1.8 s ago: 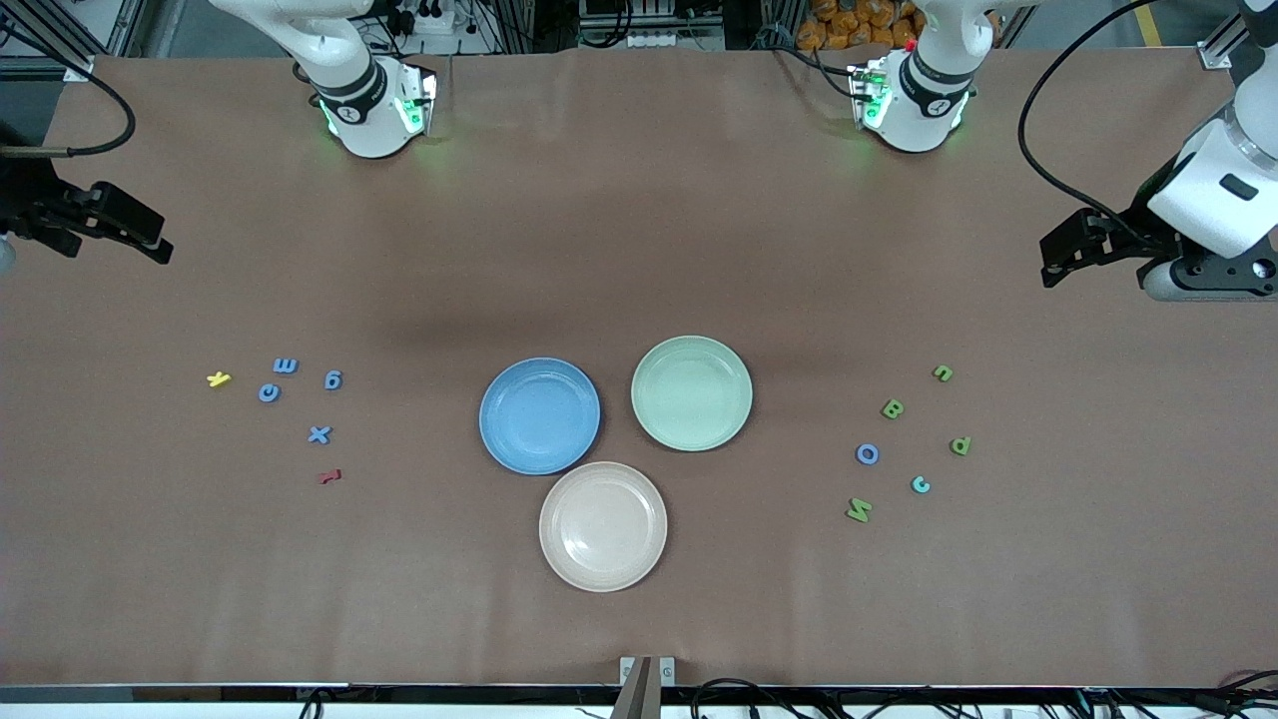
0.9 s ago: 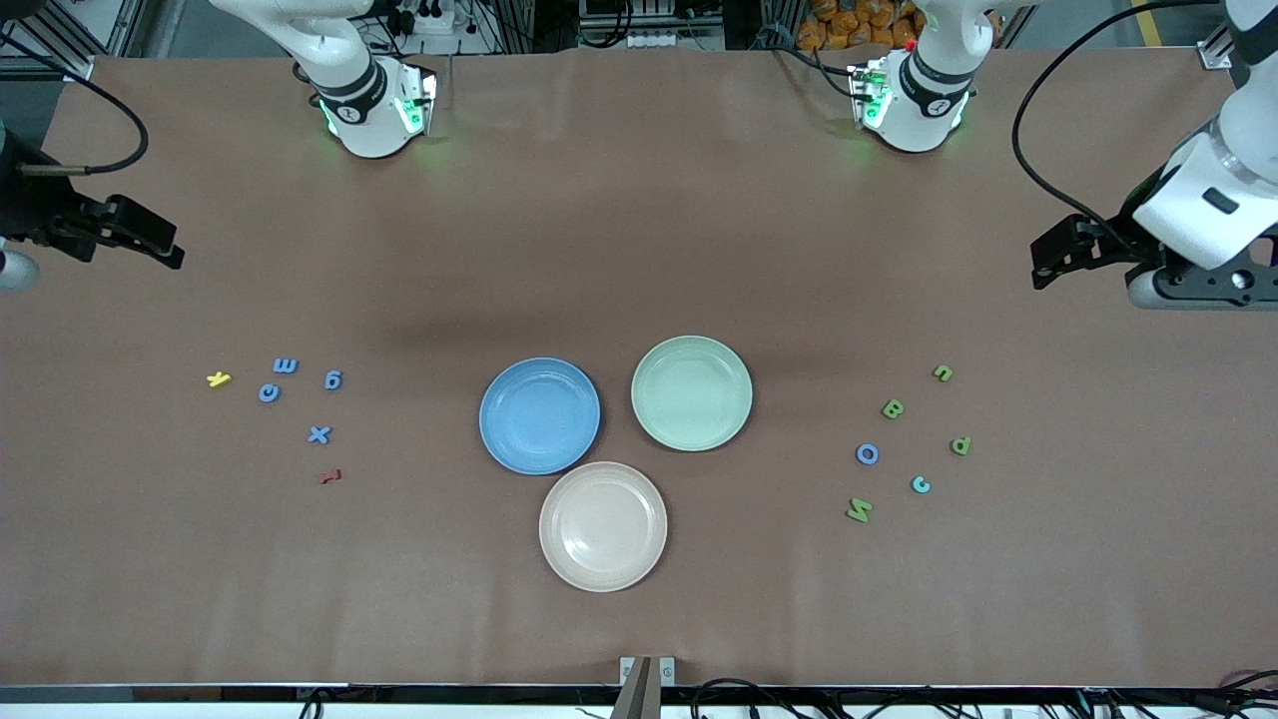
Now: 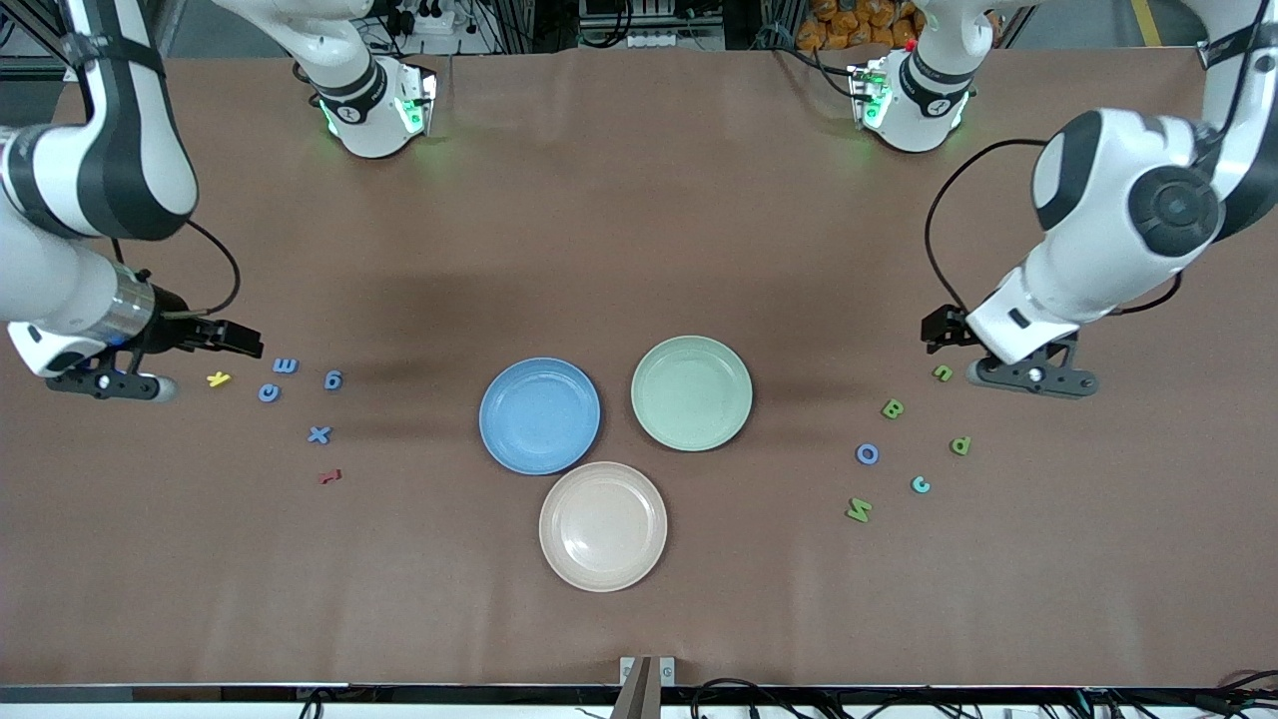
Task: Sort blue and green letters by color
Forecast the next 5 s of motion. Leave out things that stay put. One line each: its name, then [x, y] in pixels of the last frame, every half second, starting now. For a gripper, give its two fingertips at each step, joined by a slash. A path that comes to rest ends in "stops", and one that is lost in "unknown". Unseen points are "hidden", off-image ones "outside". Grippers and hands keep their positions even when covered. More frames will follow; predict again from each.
small blue letter g: [333, 379] [333, 379] [333, 379] [333, 379] [333, 379] [333, 379] [333, 381] [352, 391] [417, 401] [477, 413] [523, 424]
robot's left gripper: [931, 349]/[997, 358] [909, 372]/[966, 397] [900, 396]/[946, 425] [888, 402]/[924, 425] [876, 403]/[909, 423] [871, 405]/[902, 423] [873, 405]/[904, 423] [876, 406]/[905, 423] [884, 410]/[898, 418] [868, 417]/[881, 425] [769, 402]/[783, 410]
robot's right gripper: [196, 345]/[257, 350] [241, 352]/[297, 356] [271, 358]/[323, 362] [298, 378]/[346, 382] [310, 375]/[357, 378] [319, 372]/[355, 374] [331, 374]/[344, 375] [321, 386]/[334, 386] [373, 395]/[386, 396] [477, 400]/[490, 403] [485, 410]/[517, 424]

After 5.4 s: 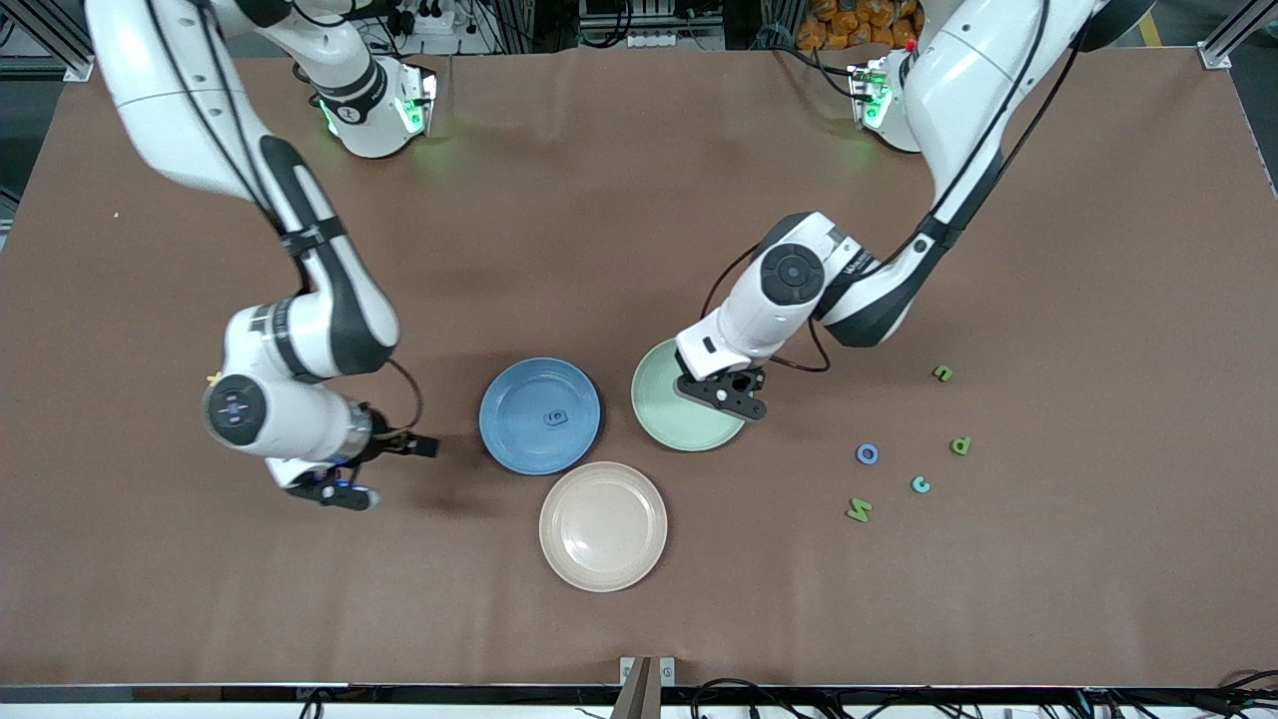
blue letter X: hidden hidden hidden hidden hidden hidden [355, 426] [441, 418] [510, 408] stops
robot's left gripper: [695, 382]/[711, 388] [680, 390]/[730, 404] [789, 455]/[844, 477] [832, 491]/[886, 513] [845, 505]/[893, 523] [843, 505]/[886, 521] [851, 509]/[883, 520] [855, 513]/[875, 520] [821, 499]/[840, 507] [740, 451]/[760, 456] [680, 408]/[701, 410]
robot's right gripper: [384, 437]/[434, 448] [295, 449]/[348, 457] [274, 447]/[325, 450] [296, 439]/[345, 442] [296, 437]/[343, 439] [310, 439]/[328, 439] [339, 432]/[357, 432] [431, 418]/[449, 421] [501, 402]/[519, 408] [436, 408]/[481, 422] [298, 423]/[349, 424]

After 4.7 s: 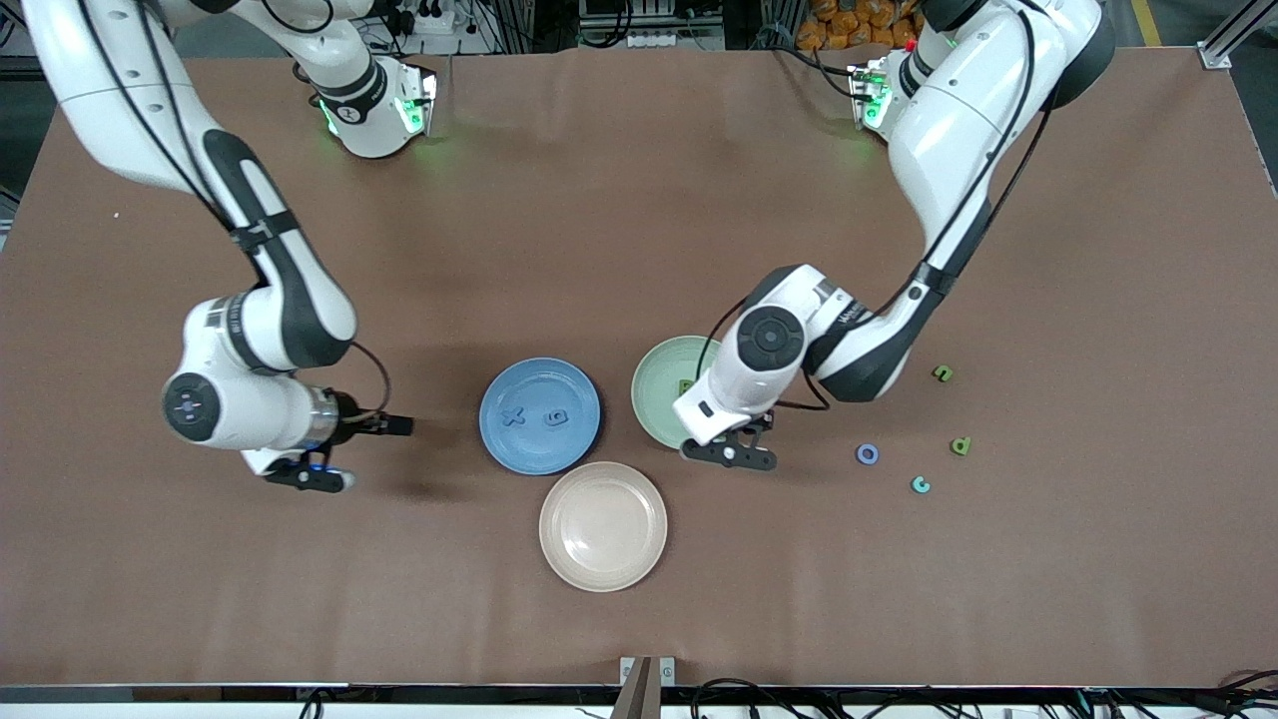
round blue letter G: hidden [270, 393] hidden [270, 393] [270, 393] [268, 393] [264, 397] [278, 425] [375, 443] [498, 415] [503, 415]
robot's left gripper: [703, 427]/[724, 430] [666, 396]/[694, 397] [727, 412]/[784, 414] [864, 412]/[923, 425] [905, 392]/[956, 412] [919, 369]/[968, 391] [927, 362]/[972, 384] [930, 355]/[970, 377] [925, 359]/[959, 378] stops
robot's right gripper: [360, 418]/[409, 425] [247, 423]/[297, 419] [234, 412]/[282, 409] [238, 390]/[284, 390] [241, 388]/[287, 387] [247, 388]/[282, 387] [256, 390]/[275, 390] [267, 426]/[286, 424] [364, 435]/[384, 439] [486, 395]/[504, 406] [423, 400]/[469, 423]

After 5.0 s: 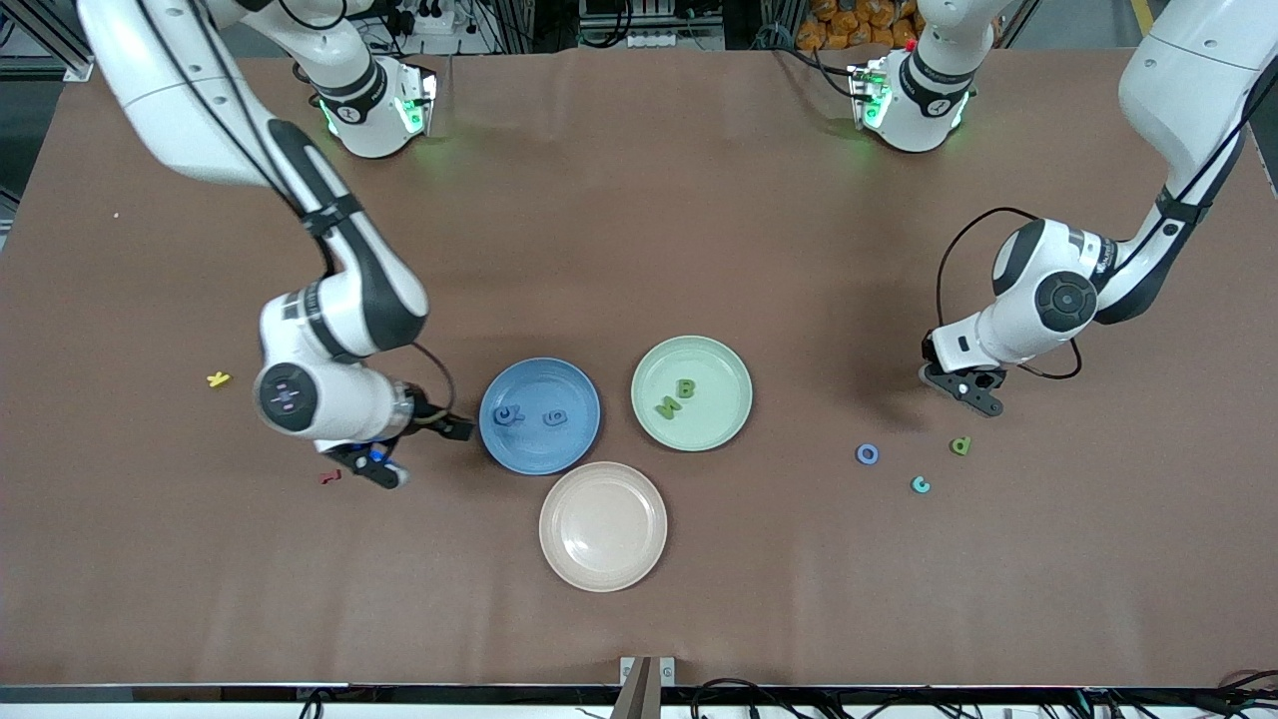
blue letter E: hidden [286, 365] [286, 365] hidden [286, 365] [286, 365] [285, 387] [362, 414] [489, 402] [550, 397] [570, 396]
robot's left gripper: [931, 368]/[948, 378] [915, 381]/[928, 388] [782, 381]/[796, 387] [694, 379]/[720, 389] [768, 428]/[822, 443] [896, 447]/[949, 472] [934, 423]/[983, 450] [940, 424]/[984, 448] [940, 424]/[978, 445] [939, 426]/[975, 446] [953, 437]/[973, 448]
robot's right gripper: [416, 402]/[462, 424] [297, 411]/[347, 419] [256, 385]/[306, 388] [252, 359]/[300, 363] [261, 354]/[306, 359] [273, 357]/[293, 359] [271, 378]/[291, 379] [347, 408]/[369, 408] [477, 394]/[497, 399] [528, 381]/[565, 397] [492, 394]/[539, 412]

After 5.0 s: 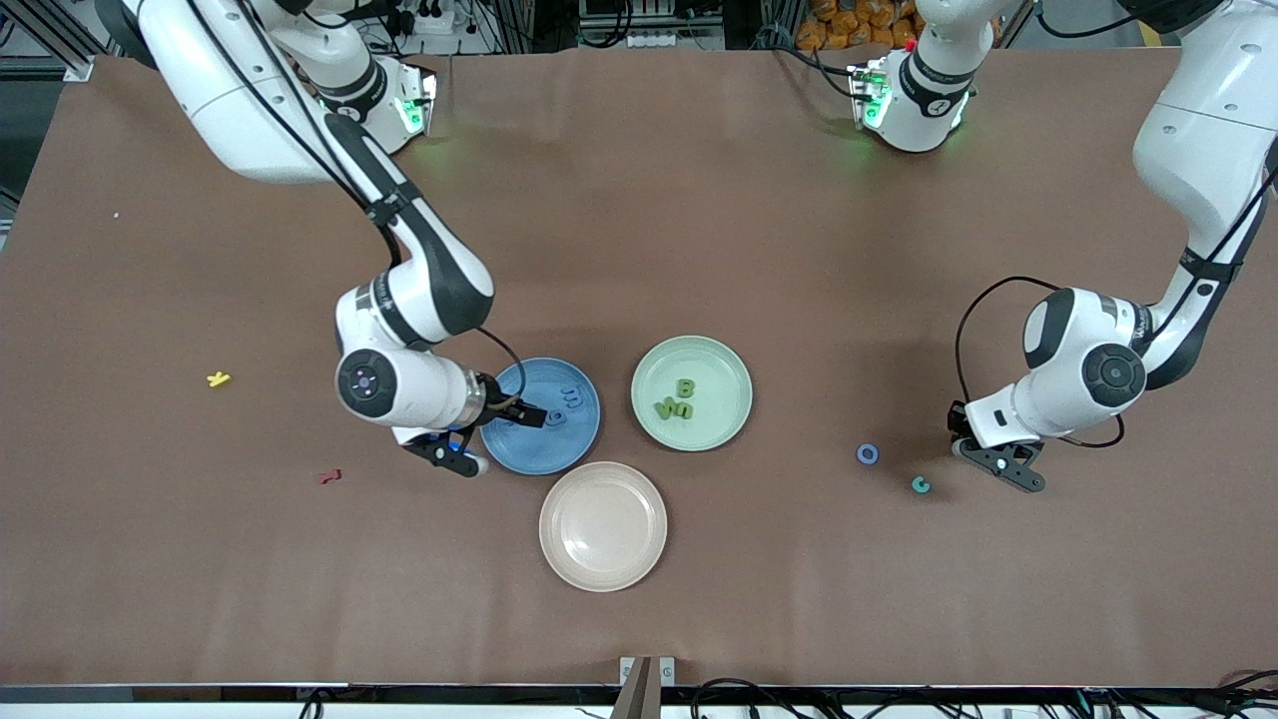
robot's left gripper: [954, 438]/[973, 448] [952, 441]/[965, 449] [911, 452]/[925, 461] [781, 422]/[795, 428] [687, 389]/[702, 391] [659, 386]/[700, 388] [725, 427]/[787, 428] [879, 406]/[953, 401] [1043, 332]/[1129, 331] [1110, 305]/[1198, 305] [1121, 292]/[1207, 289]
robot's right gripper: [489, 395]/[536, 413] [449, 406]/[501, 417] [399, 408]/[458, 408] [281, 406]/[346, 397] [190, 362]/[258, 351] [187, 347]/[255, 335] [185, 336]/[254, 324] [177, 332]/[247, 321] [127, 289]/[204, 279] [91, 265]/[169, 255] [74, 265]/[157, 257]

